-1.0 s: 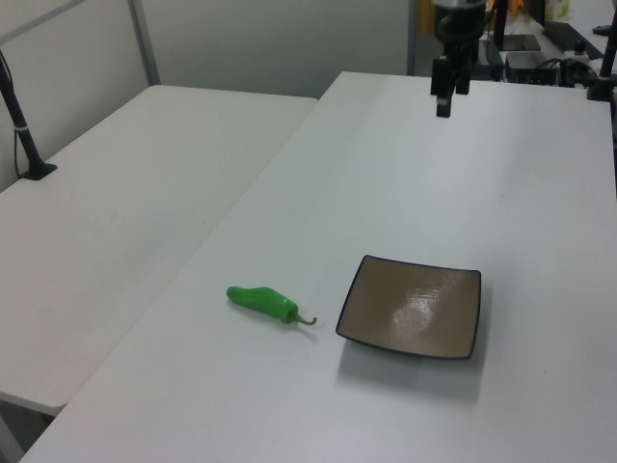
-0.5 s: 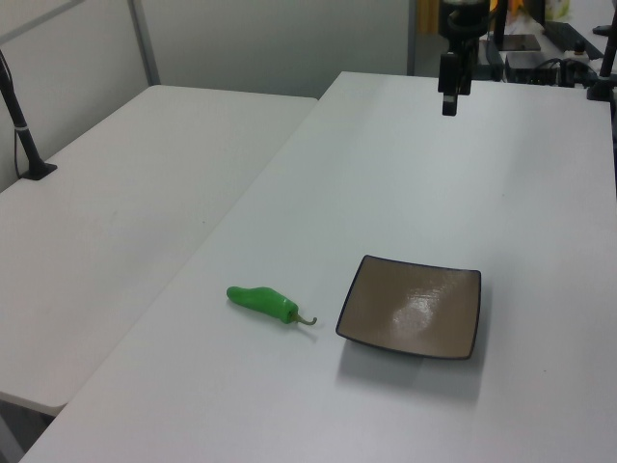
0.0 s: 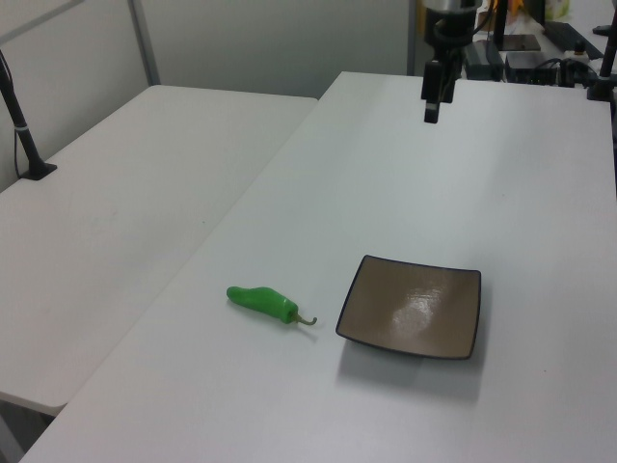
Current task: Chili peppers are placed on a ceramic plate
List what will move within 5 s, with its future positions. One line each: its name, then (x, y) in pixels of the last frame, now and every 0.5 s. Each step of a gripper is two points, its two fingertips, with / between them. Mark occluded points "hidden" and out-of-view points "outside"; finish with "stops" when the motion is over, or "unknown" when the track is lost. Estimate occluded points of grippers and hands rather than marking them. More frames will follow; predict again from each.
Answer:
green chili pepper: (266, 303) (266, 303) (266, 303) (266, 303) (266, 303) (266, 303) (265, 304) (261, 304) (256, 292) (271, 233) (332, 167)
gripper: (445, 104)/(431, 122) (407, 106)/(385, 120) (348, 187)/(321, 203) (310, 238)/(282, 255) (290, 265)/(262, 281) (283, 286)/(258, 304) (279, 295)/(258, 313) (271, 301)/(261, 310) (268, 295)/(257, 304) (274, 233)/(263, 241) (338, 157)/(326, 164)

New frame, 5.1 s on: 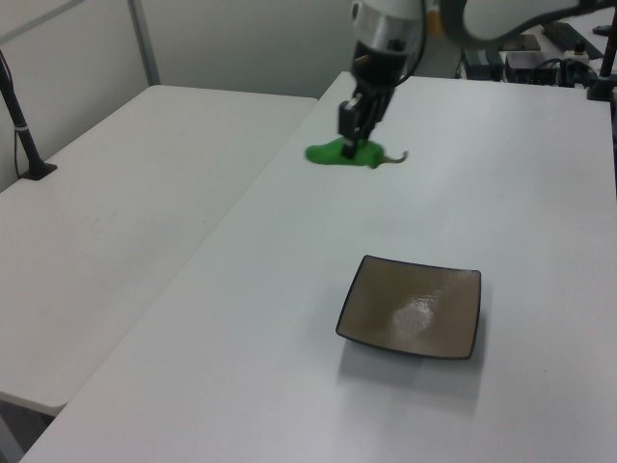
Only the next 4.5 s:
green chili pepper: (349, 153) (401, 174) (429, 221) (410, 278) (413, 297) (420, 299) stops
gripper: (357, 149)/(346, 156) (426, 161)/(415, 170) (437, 215)/(425, 224) (420, 271)/(407, 280) (421, 289)/(409, 299) (427, 286)/(406, 302) (433, 234)/(402, 255) (453, 130)/(418, 145) (461, 81)/(441, 97) (450, 77)/(440, 94)

